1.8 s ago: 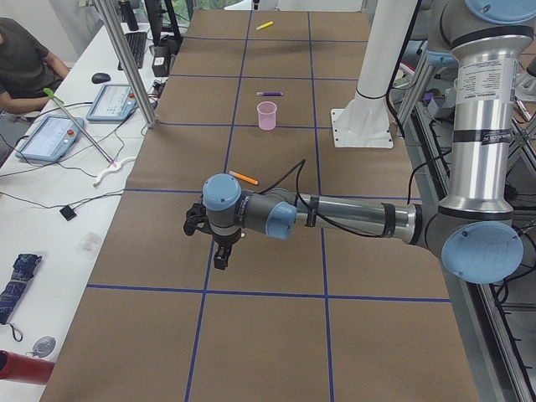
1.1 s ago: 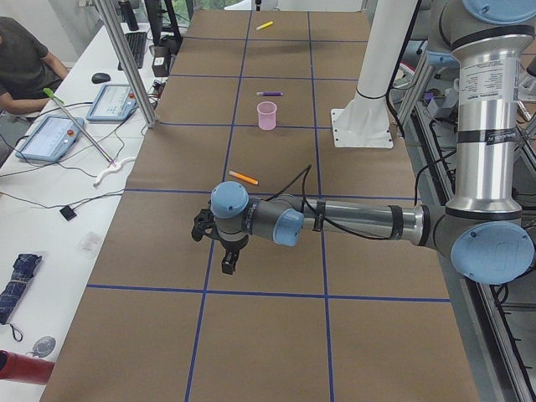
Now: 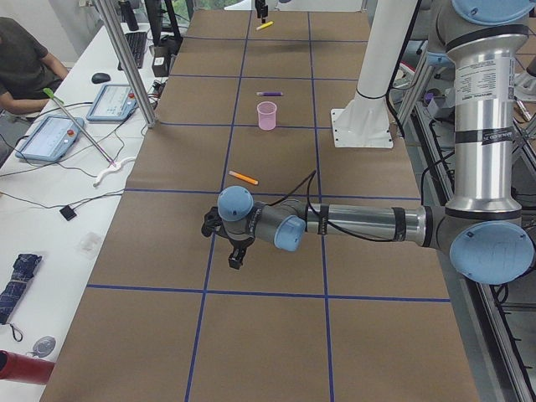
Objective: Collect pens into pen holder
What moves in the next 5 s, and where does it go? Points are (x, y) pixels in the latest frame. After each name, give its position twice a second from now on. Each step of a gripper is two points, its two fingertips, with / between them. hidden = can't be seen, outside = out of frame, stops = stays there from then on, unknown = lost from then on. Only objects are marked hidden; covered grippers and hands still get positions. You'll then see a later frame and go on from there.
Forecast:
yellow pen: (265, 25) (265, 25) (265, 25) (265, 25) (265, 25) (265, 25) (265, 25) (265, 25) (265, 25) (256, 22) (245, 18)
robot's left gripper: (240, 263)/(250, 238) (238, 261)/(250, 236) (238, 260)/(250, 236) (238, 260)/(250, 236) (238, 260)/(250, 236) (238, 261)/(250, 236) (238, 260)/(249, 236) (237, 260)/(249, 236) (237, 260)/(249, 236) (236, 258)/(248, 233) (231, 248)/(244, 225)
robot's right gripper: (264, 24)/(260, 20) (264, 23)/(258, 19) (263, 22)/(255, 18) (264, 23)/(256, 20) (266, 27)/(259, 24) (266, 28)/(260, 25) (266, 28)/(260, 25) (266, 29)/(260, 26) (264, 28)/(263, 27) (257, 27)/(255, 27) (244, 21)/(243, 20)

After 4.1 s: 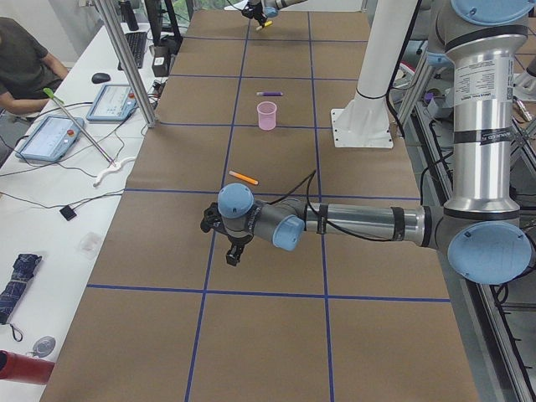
yellow pen: (265, 25) (254, 21) (243, 18) (245, 33) (251, 55) (257, 78) (260, 89) (262, 98) (264, 104) (265, 110) (265, 112)
robot's left gripper: (237, 260)/(249, 236) (235, 256)/(247, 232) (230, 245)/(244, 222) (225, 206)/(235, 187) (217, 185)/(228, 168) (218, 188)/(229, 172) (217, 193)/(228, 177) (216, 200)/(227, 183) (215, 210)/(229, 196) (211, 220)/(226, 208) (216, 227)/(228, 216)
robot's right gripper: (264, 28)/(262, 27) (254, 27)/(253, 26) (242, 20)/(240, 19) (236, 28)/(235, 26) (238, 50)/(238, 49) (253, 76)/(253, 75) (259, 91)/(260, 90) (260, 95)/(260, 94) (261, 89)/(262, 84) (257, 75)/(258, 69) (253, 61)/(254, 54)

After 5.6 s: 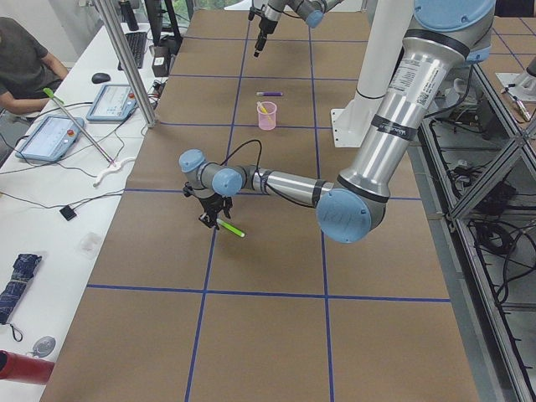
green pen: (229, 227) (229, 227) (229, 227) (228, 212) (229, 184) (237, 140) (245, 99) (252, 105) (260, 110) (267, 115) hidden
robot's left gripper: (218, 229)/(229, 219) (220, 229)/(229, 219) (222, 229)/(229, 221) (224, 224)/(227, 221) (219, 175)/(222, 173) (228, 112)/(231, 110) (240, 95)/(243, 94) (245, 91)/(247, 90) (255, 90)/(257, 89) (256, 93)/(263, 89) (248, 106)/(261, 98)

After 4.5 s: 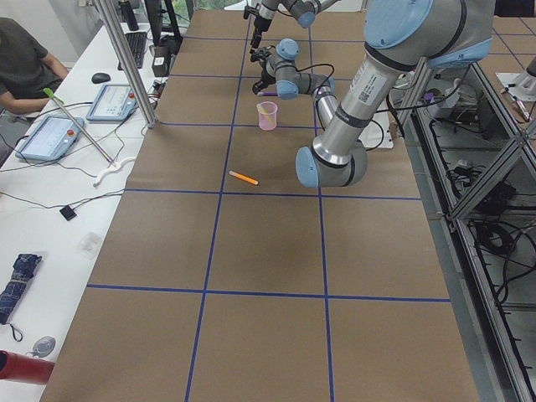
purple pen: (270, 94) (270, 94) (270, 94) (270, 94) (270, 94) (270, 94) (270, 94) (270, 94) (265, 85) (261, 80) (260, 85)
robot's left gripper: (256, 93)/(263, 89) (248, 107)/(260, 98) (233, 134)/(245, 121) (232, 142)/(244, 128) (232, 144)/(244, 130) (232, 144)/(244, 130) (233, 144)/(245, 130) (233, 145)/(245, 131) (233, 145)/(246, 131) (233, 147)/(246, 133) (230, 151)/(244, 138)
robot's right gripper: (251, 55)/(252, 47) (255, 65)/(256, 58) (260, 77)/(262, 71) (268, 90)/(269, 83) (266, 94)/(267, 87) (264, 96)/(264, 91) (266, 98)/(266, 93) (267, 97)/(267, 95) (262, 89)/(262, 88) (255, 79)/(255, 77) (255, 84)/(255, 83)

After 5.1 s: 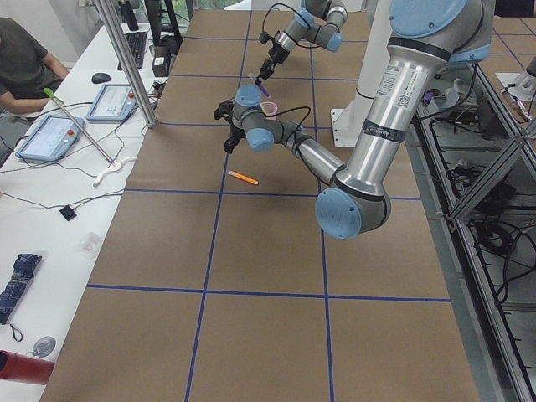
purple pen: (260, 85) (263, 99) (266, 113) stops
orange pen: (244, 178) (244, 178) (244, 178) (244, 178) (244, 178) (244, 178) (244, 178) (244, 178) (243, 178) (243, 164) (242, 138)
robot's left gripper: (230, 152)/(243, 139) (229, 155)/(242, 141) (228, 158)/(242, 144) (232, 175)/(244, 161) (230, 173)/(243, 162) (229, 174)/(241, 164) (233, 178)/(244, 168) (236, 180)/(245, 172) (237, 181)/(244, 175) (241, 176)/(243, 174) (238, 141)/(240, 139)
robot's right gripper: (256, 85)/(256, 84) (258, 92)/(257, 90) (258, 91)/(257, 86) (261, 80)/(260, 73) (253, 59)/(254, 54) (254, 53)/(258, 49) stops

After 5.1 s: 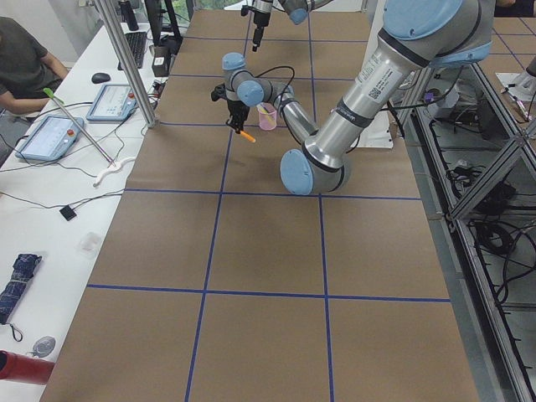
orange pen: (242, 133) (243, 99) (249, 94) (255, 94) (262, 93) (266, 102) (269, 108) stops
robot's left gripper: (239, 133)/(241, 131) (239, 96)/(242, 95) (245, 86)/(248, 84) (253, 89)/(256, 87) (258, 91)/(261, 90) (262, 94)/(264, 93) (262, 99)/(269, 95) (254, 104)/(265, 97) (230, 154)/(241, 141) (229, 209)/(237, 189) (232, 256)/(238, 231)
robot's right gripper: (254, 52)/(257, 48) (254, 52)/(257, 48) (254, 52)/(257, 48) (254, 52)/(257, 48) (254, 53)/(257, 48) (254, 53)/(257, 48) (253, 53)/(256, 48) (250, 49)/(254, 45) (247, 38)/(248, 31) (247, 20)/(247, 14) (253, 15)/(252, 9)

